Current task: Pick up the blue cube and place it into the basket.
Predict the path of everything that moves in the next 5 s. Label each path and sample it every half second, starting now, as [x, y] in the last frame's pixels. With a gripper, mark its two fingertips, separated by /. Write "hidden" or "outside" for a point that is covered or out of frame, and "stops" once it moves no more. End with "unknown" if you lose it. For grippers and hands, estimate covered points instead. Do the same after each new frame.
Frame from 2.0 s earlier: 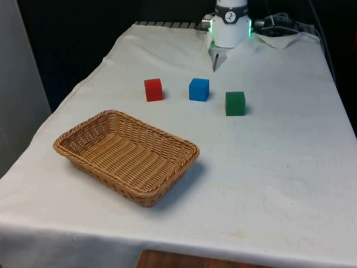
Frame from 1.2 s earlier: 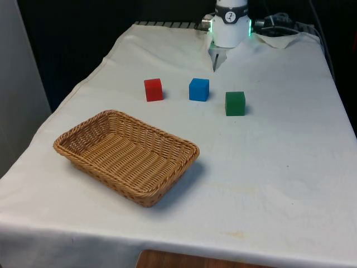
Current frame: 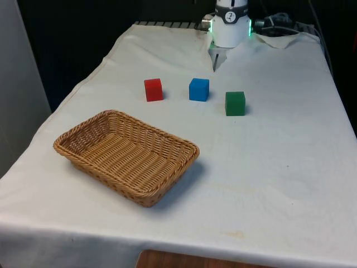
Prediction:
black two-finger gripper: [195, 3]/[233, 6] [190, 11]/[227, 12] [185, 19]/[222, 19] [182, 29]/[218, 30] [181, 44]/[215, 45] [180, 58]/[212, 60] [178, 66]/[210, 69] [179, 69]/[209, 73] [181, 71]/[211, 75] [181, 76]/[212, 80] [182, 79]/[213, 83]

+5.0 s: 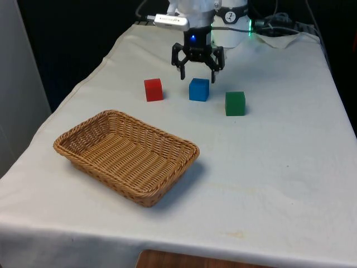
blue cube: [199, 90] [199, 90] [199, 90] [199, 90] [199, 87] [198, 85] [200, 69] [200, 53] [198, 49] [196, 45] [193, 42]
black two-finger gripper: [182, 79]/[213, 83] [183, 82]/[213, 86] [183, 85]/[213, 89] [184, 89]/[213, 93] [186, 88]/[211, 91] [188, 87]/[209, 89] [189, 71]/[211, 74] [189, 56]/[211, 59] [186, 52]/[210, 54] [184, 48]/[208, 50] [181, 45]/[206, 47]

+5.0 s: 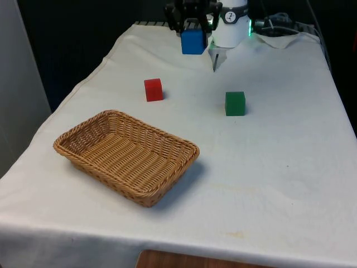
blue cube: [193, 42] [182, 47] [170, 52] [158, 58] [142, 69] [134, 85] [131, 103] [129, 121] [128, 136] [127, 149] [126, 154]
black two-finger gripper: [181, 45]/[206, 47] [169, 50]/[195, 53] [158, 55]/[184, 59] [144, 60]/[171, 66] [129, 70]/[156, 78] [120, 86]/[147, 94] [118, 104]/[144, 113] [118, 121]/[142, 131] [118, 135]/[141, 146] [118, 146]/[140, 159] [116, 145]/[143, 161]

